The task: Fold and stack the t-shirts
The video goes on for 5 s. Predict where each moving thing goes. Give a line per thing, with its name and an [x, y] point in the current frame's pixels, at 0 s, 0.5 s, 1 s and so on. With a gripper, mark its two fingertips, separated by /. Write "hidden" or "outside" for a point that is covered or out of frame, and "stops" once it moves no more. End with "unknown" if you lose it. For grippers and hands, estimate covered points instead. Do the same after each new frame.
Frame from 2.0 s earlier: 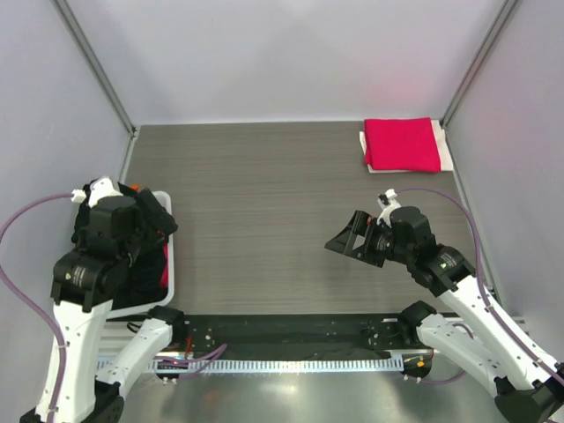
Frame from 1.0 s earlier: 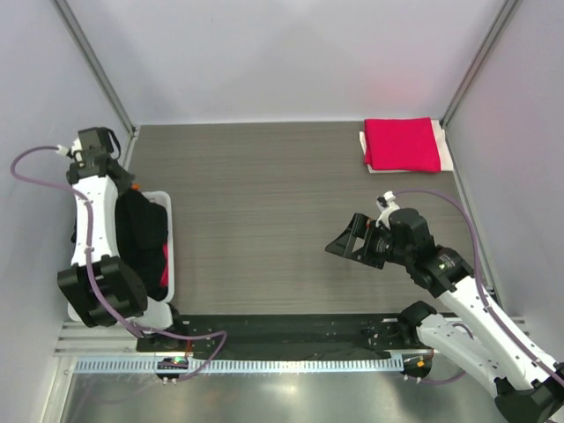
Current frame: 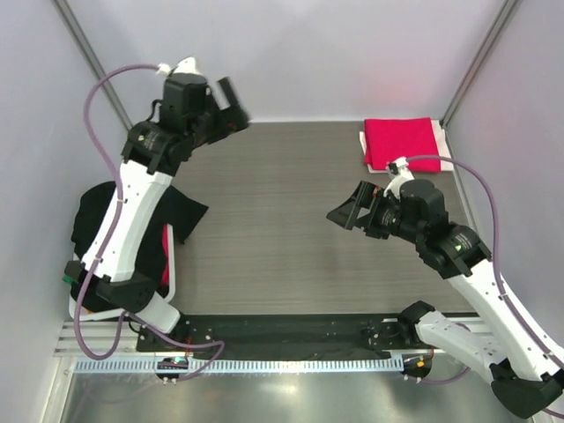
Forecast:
black t-shirt: [130, 238] [130, 238] [131, 234] [149, 225] [208, 229] [241, 231] [241, 231] [242, 229] [245, 222] [327, 210] [325, 211]
robot's left gripper: [215, 128]/[247, 114] [108, 214]/[130, 189] [120, 200]/[120, 200] [203, 98]/[203, 98] [364, 198]/[365, 198] [321, 227]/[353, 227] [235, 207]/[268, 200] [209, 224]/[242, 215] [195, 218]/[230, 208] [211, 241]/[243, 234] [188, 273]/[217, 258]
robot's right gripper: [329, 214]/[353, 221] [326, 232]/[350, 238] [324, 234]/[349, 241] [331, 196]/[358, 203] [403, 184]/[428, 200] [377, 222]/[404, 241] [337, 243]/[363, 255] [337, 246]/[348, 250] [392, 189]/[393, 190] [406, 212]/[406, 213] [394, 218]/[394, 218]

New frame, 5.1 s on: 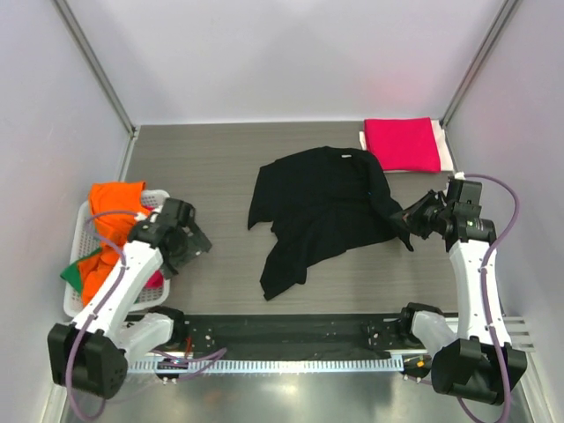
black t-shirt: [324, 211] [324, 211] [324, 211] [321, 209] [310, 209] [298, 209] [298, 209] [300, 206] [308, 193] [338, 220] [352, 244]
robot's left gripper: [178, 271]/[204, 250] [184, 246]/[209, 224] [258, 283]/[288, 278] [237, 245]/[237, 245] [196, 222]/[220, 211] [244, 250]/[262, 248] [253, 243]/[262, 243] [253, 241]/[253, 241] [210, 171]/[211, 171] [128, 182]/[128, 182] [196, 161]/[196, 161]
robot's right gripper: [393, 218]/[394, 218] [393, 217]/[393, 217] [392, 218]/[393, 219] [394, 218]/[394, 219] [392, 220]/[392, 220] [388, 227]/[388, 227] [387, 226]/[388, 227] [388, 225]/[388, 225] [426, 149]/[426, 150] outside [478, 68]/[479, 68]

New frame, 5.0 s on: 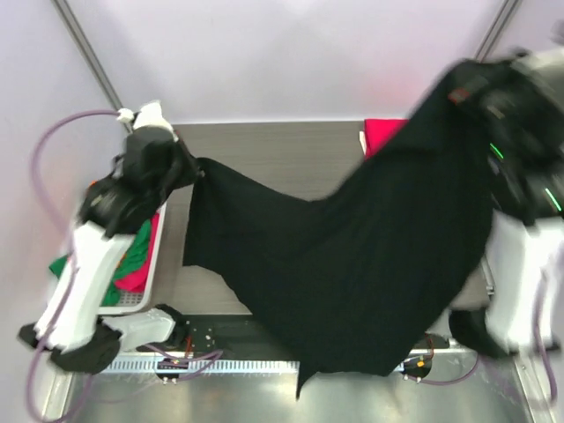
black t-shirt: [352, 245] [290, 241] [289, 240] [289, 240] [298, 247] [298, 247] [298, 246] [298, 246] [298, 245] [293, 240] [290, 238]
robot's left gripper: [198, 162]/[198, 162] [185, 226]/[210, 211] [188, 230]/[207, 220] [192, 235]/[208, 226] [207, 241]/[221, 234] [214, 242]/[224, 237] [217, 238]/[217, 238] [214, 227]/[215, 226] [211, 228]/[212, 227] [197, 179]/[198, 179] [165, 171]/[187, 155]
robot's right gripper: [453, 64]/[454, 65] [349, 164]/[377, 173] [325, 227]/[349, 239] [343, 228]/[360, 248] [356, 239]/[375, 261] stops

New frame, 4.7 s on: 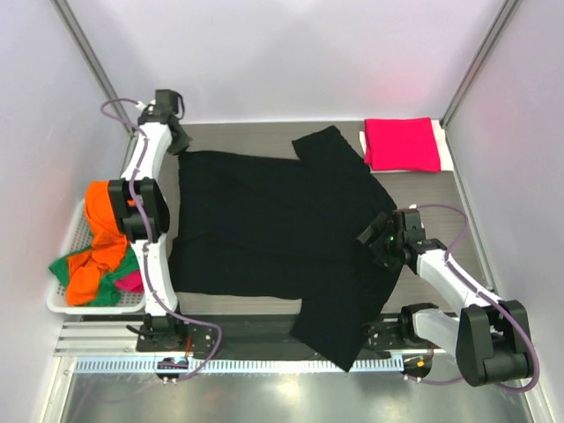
black t-shirt: [289, 236] [290, 239] [290, 240] [289, 236] [291, 217] [291, 217] [291, 217] [291, 217] [291, 217] [291, 216] [298, 219]
robot's left gripper: [180, 153]/[183, 151] [169, 176]/[193, 161] [188, 192]/[212, 179] [195, 187]/[217, 174] [197, 167]/[218, 153] [182, 179]/[206, 162] [179, 238]/[204, 221] [183, 246]/[204, 227] [191, 256]/[215, 239] [190, 249]/[213, 232] [192, 257]/[214, 240]
robot's right gripper: [355, 240]/[375, 260] [353, 228]/[375, 246] [307, 163]/[329, 175] [301, 151]/[320, 163] [313, 128]/[328, 141] [305, 127]/[320, 140] [321, 166]/[341, 179] [347, 248]/[371, 266] [348, 241]/[370, 259] [335, 226]/[353, 243] [365, 215]/[378, 236]

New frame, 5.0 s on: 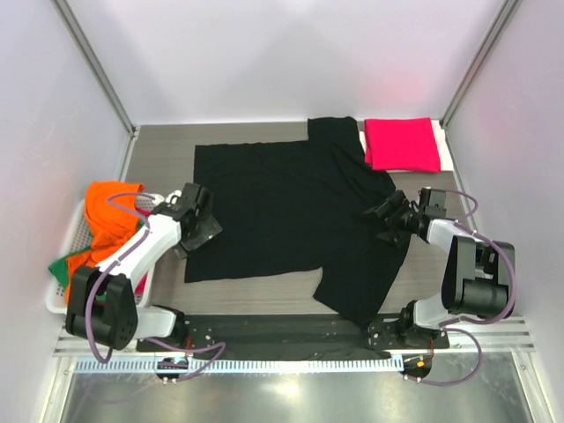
black t-shirt: [298, 219] [298, 219] [298, 219] [298, 219] [298, 219] [298, 218] [297, 204] [296, 191] [295, 187] [294, 183] [293, 182]
robot's left gripper: [191, 253]/[214, 236] [187, 286]/[205, 268] [185, 286]/[196, 271] [191, 265]/[191, 265] [195, 261]/[195, 261] [197, 261]/[197, 261] [198, 248]/[198, 248] [189, 226]/[189, 226] [187, 210]/[187, 210] [179, 196]/[200, 181] [183, 242]/[203, 224]
robot's right gripper: [365, 215]/[378, 236] [369, 215]/[388, 235] [366, 239]/[387, 259] [352, 270]/[380, 286] [340, 313]/[363, 318] [354, 313]/[355, 313] [344, 250]/[345, 250] [356, 187]/[357, 188] [350, 158]/[350, 158] [345, 144]/[375, 145] [393, 211]/[414, 229]

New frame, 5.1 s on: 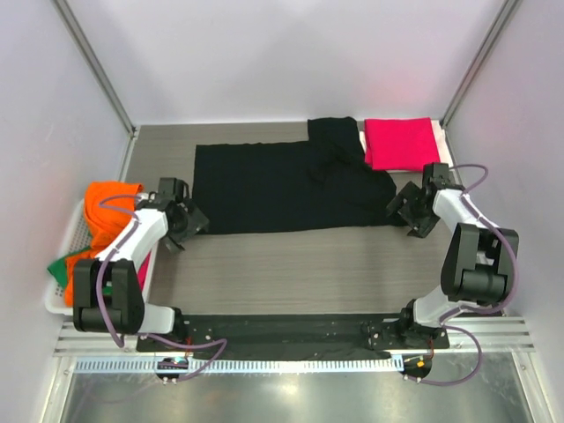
black t-shirt: [293, 182] [293, 182] [295, 182] [298, 185] [297, 220] [297, 221] [297, 221] [297, 221] [297, 221] [297, 221] [300, 211]
robot's left gripper: [184, 247]/[205, 229] [193, 234]/[210, 218] [199, 227]/[200, 227] [189, 219]/[189, 219] [181, 269]/[192, 254] [170, 255]/[194, 233] [170, 248]/[197, 230] [170, 246]/[197, 228] [170, 246]/[197, 228] [173, 244]/[199, 226] [189, 192]/[213, 178]
robot's right gripper: [388, 215]/[409, 233] [389, 216]/[399, 224] [395, 220]/[396, 221] [412, 216]/[412, 217] [399, 244]/[413, 270] [371, 158]/[395, 175] [334, 127]/[356, 134] [326, 134]/[348, 136] [325, 136]/[334, 136] [338, 139]/[339, 139] [368, 113]/[369, 113]

